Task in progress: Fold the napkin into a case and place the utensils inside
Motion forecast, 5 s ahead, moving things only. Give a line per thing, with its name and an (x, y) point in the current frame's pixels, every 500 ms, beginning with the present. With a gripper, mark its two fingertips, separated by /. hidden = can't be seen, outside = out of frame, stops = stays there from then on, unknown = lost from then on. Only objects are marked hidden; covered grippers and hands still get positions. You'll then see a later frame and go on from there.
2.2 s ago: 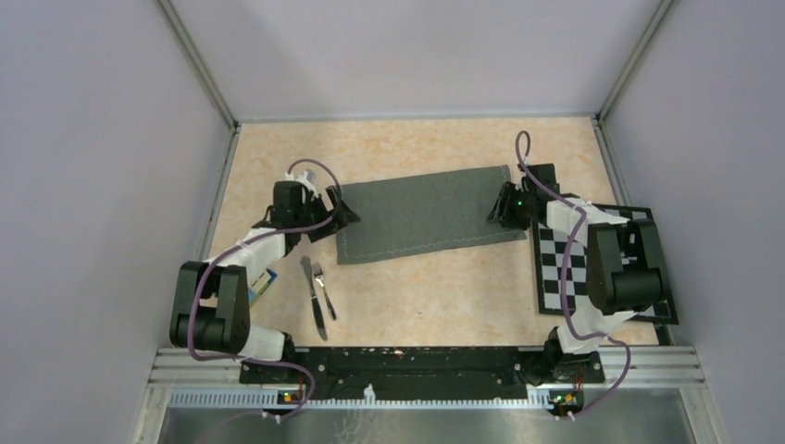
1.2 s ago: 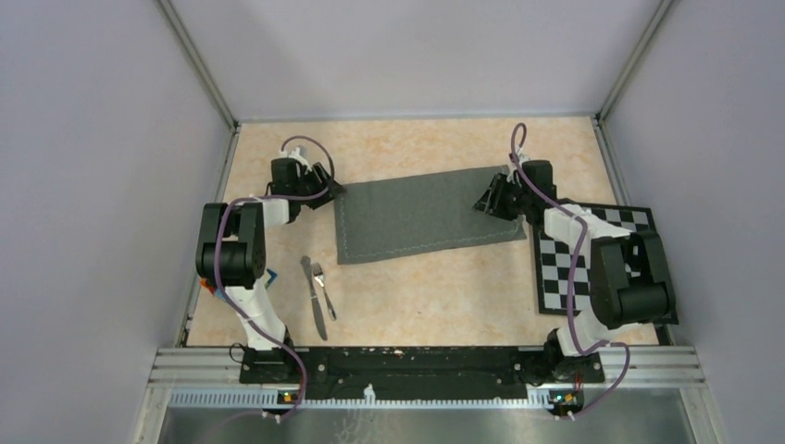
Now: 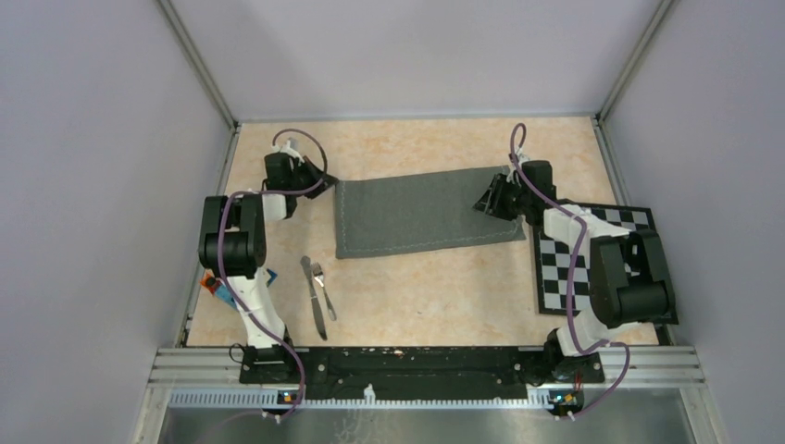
robot's left gripper: (336, 180)/(336, 180) (320, 191)/(336, 177) (355, 221)/(374, 209) (355, 221)/(373, 209) (354, 220)/(372, 208) (356, 209)/(372, 196) (346, 194)/(355, 176) (345, 180)/(357, 164) (345, 175)/(355, 159) (335, 178)/(350, 161) (324, 205)/(343, 193)
robot's right gripper: (474, 208)/(482, 210) (482, 220)/(494, 223) (505, 219)/(524, 226) (500, 217)/(517, 223) (501, 205)/(518, 212) (482, 190)/(499, 200) (466, 162)/(476, 175) (472, 154)/(483, 167) (473, 159)/(481, 172) (477, 149)/(497, 157) (401, 196)/(403, 196)

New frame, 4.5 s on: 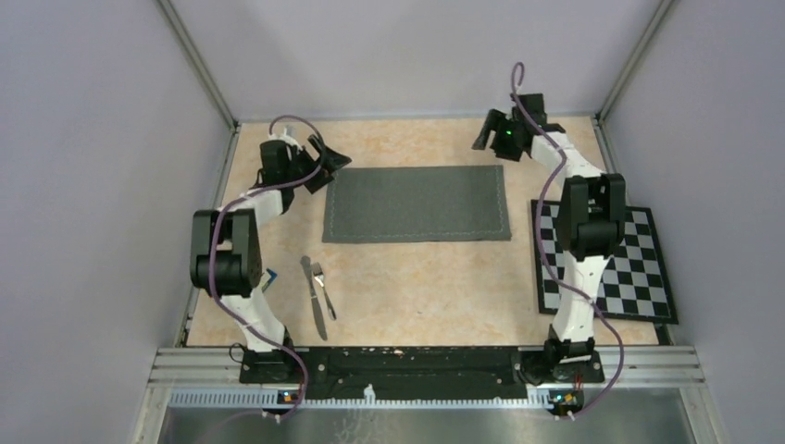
dark grey cloth napkin: (417, 204) (417, 204) (417, 204) (417, 204) (417, 204) (418, 204) (427, 203) (438, 203) (448, 207) (444, 217) (422, 221)
robot's left gripper: (333, 176)/(348, 160) (324, 210)/(343, 198) (357, 221)/(380, 212) (375, 216)/(398, 208) (375, 218)/(398, 211) (375, 221)/(398, 214) (371, 219)/(394, 213) (362, 212)/(384, 203) (396, 227)/(416, 218) (368, 220)/(386, 207) (346, 224)/(362, 210)
robot's right gripper: (472, 149)/(493, 156) (400, 198)/(401, 198) (439, 206)/(456, 208) (476, 185)/(502, 185) (479, 201)/(506, 200) (481, 206)/(506, 205) (490, 200)/(491, 200) (496, 194)/(496, 194) (522, 182)/(522, 181) (479, 191)/(479, 191) (419, 227)/(419, 227)

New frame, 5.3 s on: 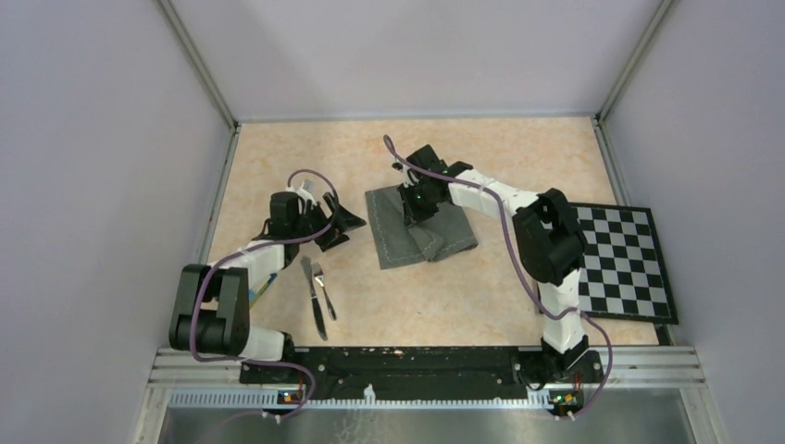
robot's left gripper: (350, 236)/(364, 222) (361, 242)/(373, 232) (361, 242)/(373, 232) (362, 242)/(372, 234) (360, 198)/(369, 194) (360, 207)/(369, 203) (368, 198)/(368, 198) (370, 191)/(370, 191) (370, 186)/(370, 186) (357, 193)/(371, 188) (381, 198)/(381, 198)
robot's right gripper: (406, 226)/(406, 226) (401, 227)/(401, 227) (390, 227)/(404, 224) (390, 197)/(402, 199) (403, 212)/(413, 214) (420, 209)/(429, 211) (420, 211)/(429, 212) (420, 211)/(429, 212) (421, 213)/(429, 214) (428, 224)/(440, 225) (444, 228)/(450, 231)

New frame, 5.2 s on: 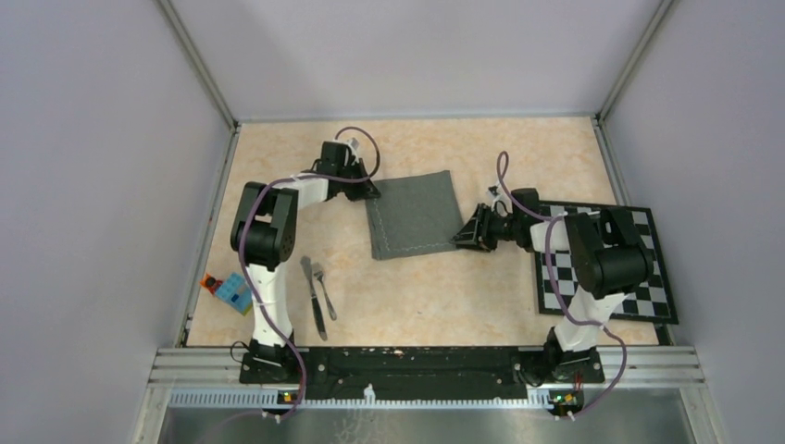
robot's left gripper: (379, 194)/(379, 194) (381, 194)/(386, 193) (396, 237)/(408, 232) (389, 240)/(405, 236) (387, 231)/(407, 228) (381, 193)/(397, 184) (377, 185)/(392, 177) (370, 185)/(385, 176) (368, 186)/(383, 176) (385, 222)/(400, 213) (372, 230)/(391, 223)
robot's right gripper: (451, 241)/(456, 245) (447, 219)/(454, 224) (443, 226)/(453, 234) (444, 225)/(454, 232) (438, 196)/(452, 202) (424, 170)/(434, 178) (426, 160)/(439, 167) (407, 167)/(417, 175) (429, 169)/(440, 177) (438, 219)/(448, 228) (439, 222)/(455, 225)

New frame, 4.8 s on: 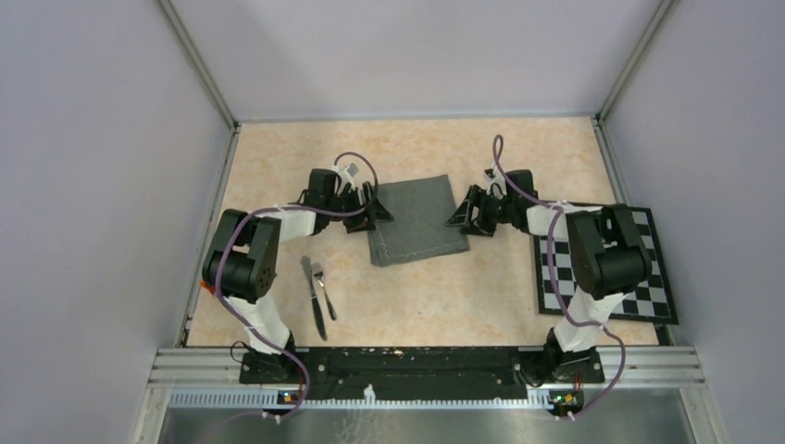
dark grey cloth napkin: (417, 220) (417, 220) (423, 229) (426, 243) (418, 249) stops
robot's left gripper: (375, 226)/(392, 218) (380, 234)/(399, 229) (386, 244)/(406, 239) (416, 278)/(438, 276) (367, 252)/(381, 251) (357, 266)/(370, 265) (360, 269)/(369, 268) (357, 274)/(368, 274) (363, 270)/(363, 270) (361, 264)/(361, 264) (351, 268)/(362, 268)
robot's right gripper: (446, 224)/(460, 230) (431, 239)/(436, 240) (450, 235)/(453, 236) (446, 213)/(455, 214) (447, 248)/(455, 250) stops

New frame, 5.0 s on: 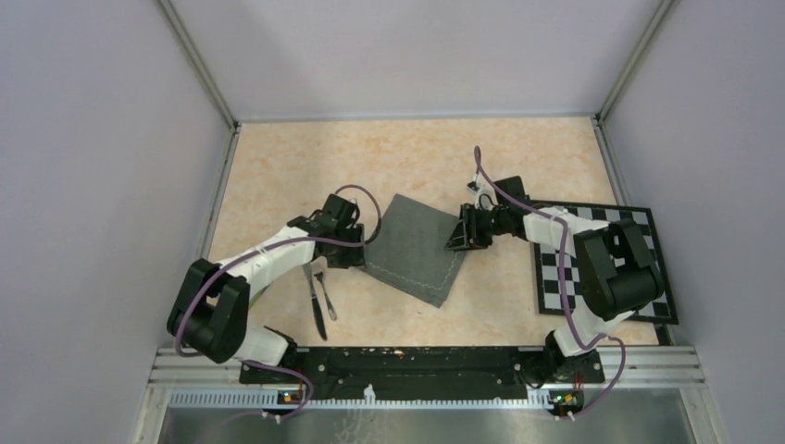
dark grey cloth napkin: (416, 249) (416, 249) (434, 260) (434, 267) stops
robot's left gripper: (348, 266)/(364, 265) (352, 259)/(360, 258) (388, 285)/(388, 285) (395, 319)/(402, 317) (385, 262)/(391, 258) (376, 260)/(386, 256) (372, 257)/(386, 252) (395, 309)/(410, 306) (405, 335)/(425, 327) (402, 326)/(417, 318) (408, 323)/(412, 321)
robot's right gripper: (444, 248)/(452, 249) (439, 255)/(446, 255) (459, 252)/(474, 253) (456, 241)/(471, 240) (412, 284)/(419, 283) (400, 301)/(405, 300) (395, 314)/(401, 313) (482, 247)/(495, 252) (486, 267)/(495, 271) stops

